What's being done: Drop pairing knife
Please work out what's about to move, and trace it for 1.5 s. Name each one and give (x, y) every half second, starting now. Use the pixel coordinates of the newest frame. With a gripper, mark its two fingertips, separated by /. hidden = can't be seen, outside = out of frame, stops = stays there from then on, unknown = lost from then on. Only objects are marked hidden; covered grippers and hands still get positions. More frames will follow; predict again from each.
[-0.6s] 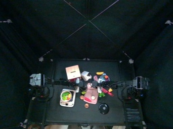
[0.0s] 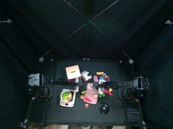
toy fruit half: (96, 95) (95, 99) (96, 96) (95, 99)
robot's left gripper: (85, 84)/(85, 89) (84, 84)/(84, 89) (79, 85)/(78, 90) (76, 85)/(76, 90)
robot's right gripper: (95, 89)/(95, 88) (99, 92)/(99, 91) (106, 94)/(106, 93) (109, 93)/(109, 92)

